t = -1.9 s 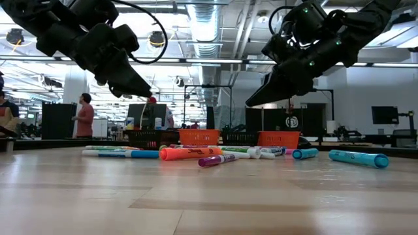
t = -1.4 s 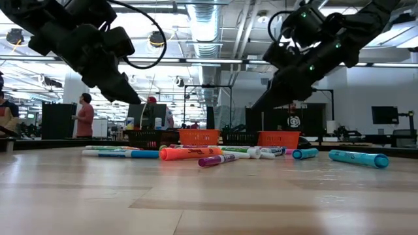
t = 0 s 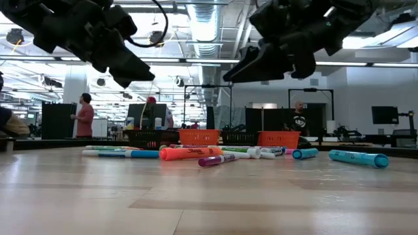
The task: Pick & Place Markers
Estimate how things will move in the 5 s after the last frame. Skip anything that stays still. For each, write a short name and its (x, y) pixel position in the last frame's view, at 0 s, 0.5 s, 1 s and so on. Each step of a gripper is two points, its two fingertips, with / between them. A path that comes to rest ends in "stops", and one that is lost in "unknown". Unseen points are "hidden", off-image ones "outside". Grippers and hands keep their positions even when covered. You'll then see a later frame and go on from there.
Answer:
orange highlighter: (191, 153) (191, 153) (191, 153) (191, 153) (191, 152) (191, 151) (181, 82) (173, 8) (171, 5) (171, 17) (171, 19)
robot's left gripper: (153, 78)/(148, 71) (147, 71)/(140, 63) (150, 80)/(143, 72) (151, 77)/(144, 70) (151, 77)/(144, 70) (151, 77)/(144, 70) (154, 79)/(149, 73) (171, 40)/(166, 35) (173, 15)/(169, 11) outside (173, 4)/(171, 2)
robot's right gripper: (230, 82)/(223, 80) (203, 129)/(196, 126) (199, 147)/(195, 144) (205, 152)/(200, 149) (204, 162)/(199, 158) (203, 154)/(200, 153) (192, 88)/(189, 87) (171, 8)/(170, 9) (170, 6)/(169, 8) (172, 22)/(172, 23) (171, 19)/(171, 21)

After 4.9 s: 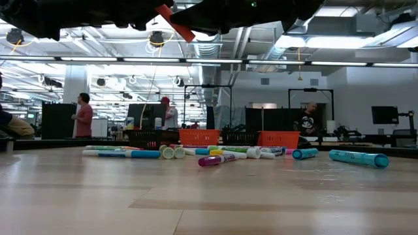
orange highlighter: (171, 18) (170, 23) (155, 70) (153, 97) (151, 124) (146, 121) (148, 124) hidden hidden hidden hidden
robot's left gripper: (173, 3)/(170, 0) (176, 14)/(175, 13) (159, 64)/(161, 65) (156, 91)/(159, 91) (154, 116)/(157, 116) (151, 109)/(154, 108) (149, 110)/(155, 109) (143, 107)/(149, 108) (161, 104)/(166, 105) (158, 112)/(159, 113) (138, 113)/(138, 108)
robot's right gripper: (171, 19)/(171, 20) (175, 33)/(175, 33) (207, 62)/(208, 60) (214, 81)/(213, 81) (213, 82)/(212, 82) (213, 82)/(212, 82) (213, 82)/(212, 82) (213, 82)/(212, 82) (214, 78)/(207, 79) (215, 78)/(207, 82) (178, 85)/(188, 92)

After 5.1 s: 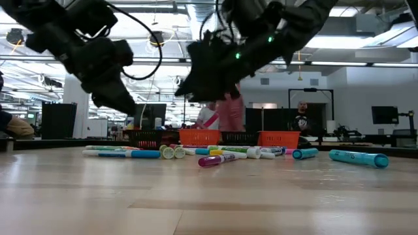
yellow highlighter: (177, 151) (177, 151) (180, 151) (183, 150) (184, 150) (184, 139) (181, 96) (180, 89) (181, 93) stops
yellow highlighter: (167, 152) (167, 152) (162, 152) stops
robot's left gripper: (134, 115)/(134, 109) (136, 109)/(136, 102) (139, 106)/(138, 99) (140, 104)/(140, 98) (140, 104)/(140, 97) (141, 103)/(140, 97) (144, 100)/(142, 94) (143, 119)/(140, 121) (159, 107)/(157, 109) (163, 94)/(159, 94) (164, 94)/(160, 93)
robot's right gripper: (176, 96)/(188, 102) (174, 136)/(184, 137) (175, 140)/(187, 142) (171, 155)/(186, 156) (176, 159)/(187, 158) (181, 150)/(184, 150) (178, 96)/(181, 95) (181, 95)/(184, 95) (179, 100)/(182, 100) (178, 100)/(181, 100) (176, 97)/(179, 97)

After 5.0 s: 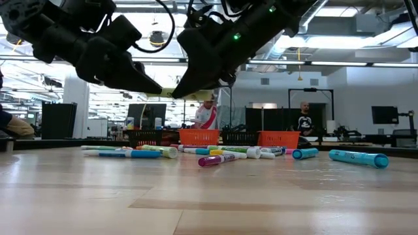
yellow highlighter: (179, 94) (178, 92) (177, 91) (178, 91) (179, 91) (179, 93) (166, 81) (154, 91) (153, 101) (157, 111) (157, 116)
robot's left gripper: (164, 94)/(160, 93) (167, 92)/(163, 91) (165, 93)/(163, 92) (166, 92)/(164, 91) (166, 91)/(165, 91) (167, 94)/(166, 94) (158, 83)/(161, 83) (144, 95)/(147, 94) (149, 105)/(152, 104) (154, 112)/(157, 110) (149, 118)/(153, 117)
robot's right gripper: (176, 97)/(179, 97) (174, 94)/(177, 95) (173, 94)/(176, 94) (173, 94)/(178, 94) (174, 97)/(183, 94) (186, 76)/(195, 73) (232, 66)/(239, 67) (239, 78)/(245, 78) (237, 66)/(244, 66) (235, 66)/(242, 67) (232, 63)/(239, 65)

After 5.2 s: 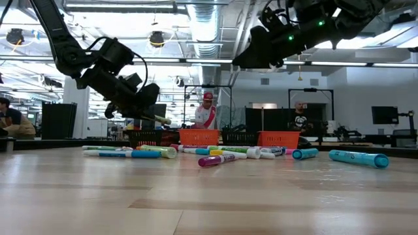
yellow highlighter: (159, 151) (159, 151) (159, 151) (159, 151) (159, 151) (159, 151) (159, 151) (159, 151) (161, 151) (155, 151) (158, 135)
blue-capped white marker: (121, 154) (121, 154) (121, 154) (121, 154) (121, 154) (121, 154) (121, 154) (121, 154) (121, 154) (120, 154) (107, 155)
robot's left gripper: (149, 119)/(153, 118) (150, 120)/(156, 118) (152, 120)/(158, 118) (162, 118)/(167, 116) (173, 116)/(176, 114) (158, 86)/(158, 81) (141, 65)/(138, 56) (142, 64)/(139, 54) stops
robot's right gripper: (232, 64)/(239, 66) (231, 62)/(237, 65) (231, 61)/(237, 64) (228, 56)/(232, 62) (226, 49)/(228, 58) (195, 83)/(200, 91) (158, 129)/(170, 131) (165, 153)/(175, 152) (170, 156)/(179, 155) (174, 156)/(177, 156) (177, 142)/(180, 142)

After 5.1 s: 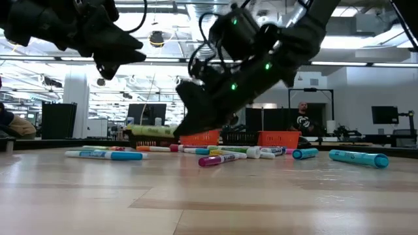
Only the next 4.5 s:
yellow highlighter: (159, 131) (162, 98) (171, 77) (183, 72) (184, 71) (184, 62) (185, 55) (185, 54) (184, 53) (181, 52)
blue-capped white marker: (104, 155) (94, 156) (87, 157) (89, 156) (96, 156) stops
robot's left gripper: (146, 58)/(143, 48) (153, 28)/(149, 18) (159, 55)/(162, 50) (158, 77)/(163, 68) (169, 81)/(174, 72) (178, 72)/(182, 62) (179, 68)/(182, 58) (180, 67)/(183, 57) (182, 63)/(185, 52) (182, 62)/(185, 52)
robot's right gripper: (176, 134)/(180, 134) (177, 94)/(180, 95) (187, 80)/(190, 80) (196, 75)/(199, 75) (192, 75)/(195, 74) (191, 74)/(193, 73) (189, 72)/(191, 73) stops

